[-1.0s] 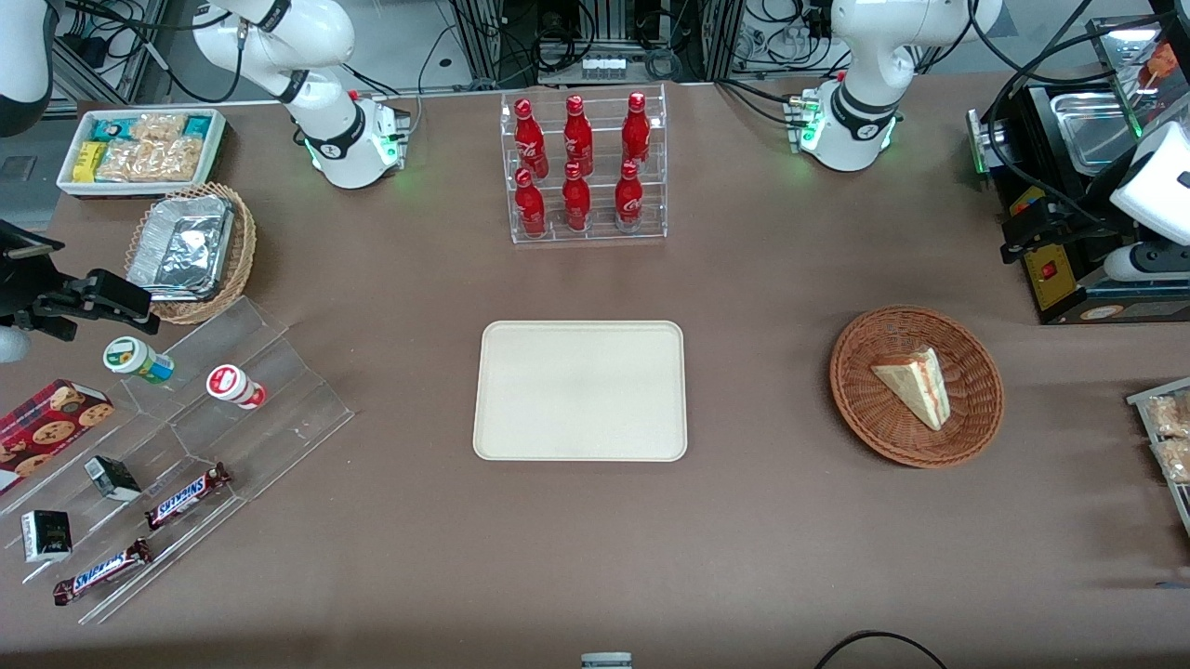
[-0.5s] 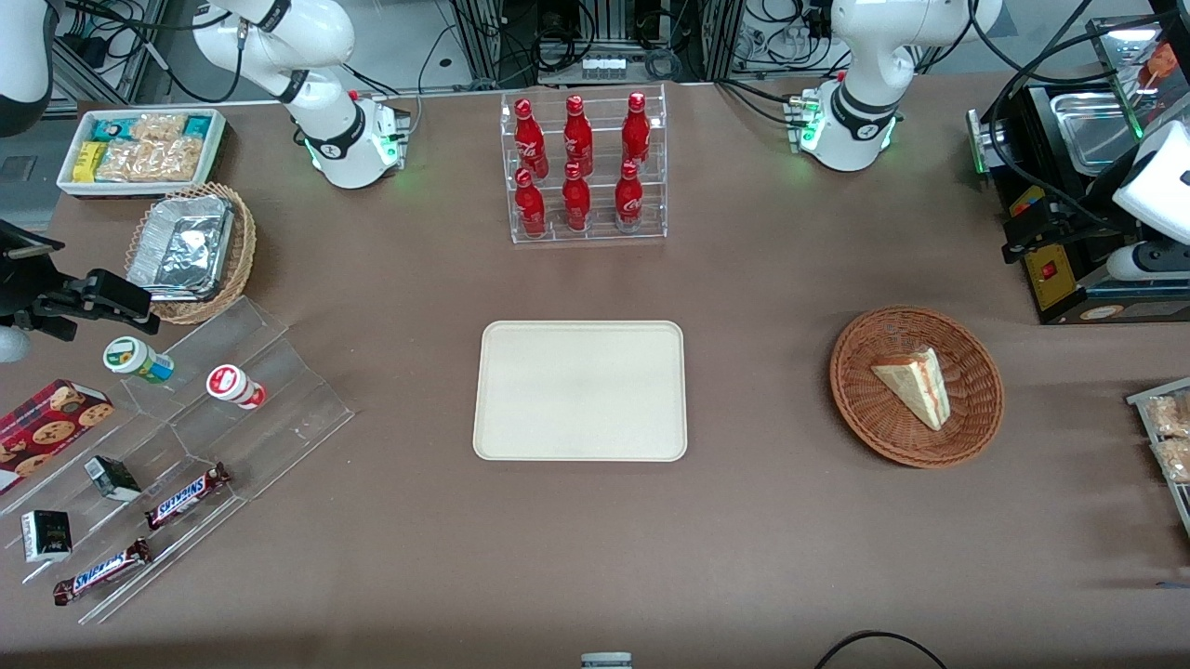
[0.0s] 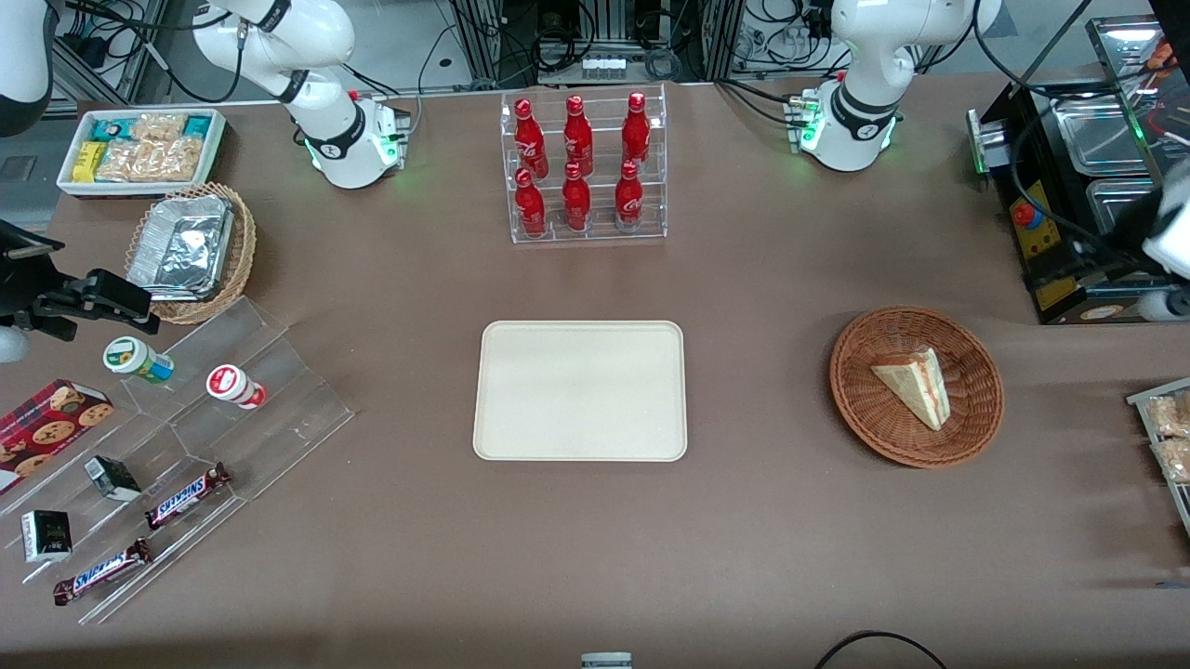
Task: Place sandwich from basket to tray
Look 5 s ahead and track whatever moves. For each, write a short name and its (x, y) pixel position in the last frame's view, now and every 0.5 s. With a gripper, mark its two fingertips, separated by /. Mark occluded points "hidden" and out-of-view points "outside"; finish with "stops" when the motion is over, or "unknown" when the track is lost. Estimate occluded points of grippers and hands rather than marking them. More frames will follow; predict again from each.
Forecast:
triangular sandwich: (917, 387) (917, 387) (917, 387) (917, 387) (917, 387) (917, 387) (896, 383) (869, 378) (781, 376) (687, 374) (653, 382)
gripper: (1031, 285)/(1105, 275) (1028, 345)/(1088, 321) (971, 390)/(1013, 356) (929, 389)/(965, 354) (918, 389)/(952, 355) (906, 395)/(934, 363) (908, 382)/(921, 369) (868, 372)/(880, 365) (761, 369)/(775, 366) (684, 352)/(697, 351) (655, 361)/(668, 361)

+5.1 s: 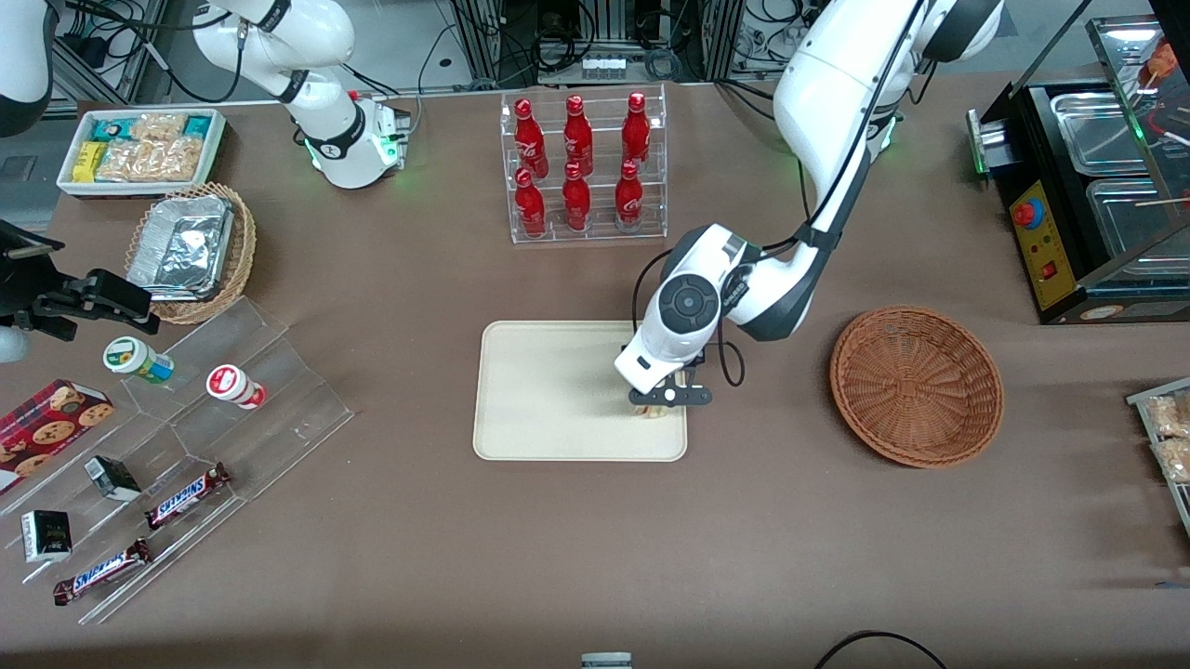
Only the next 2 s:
gripper: (650, 367)/(663, 367) (639, 375)/(654, 375) (624, 374)/(669, 374) (703, 381)/(761, 372) (850, 370)/(915, 361)

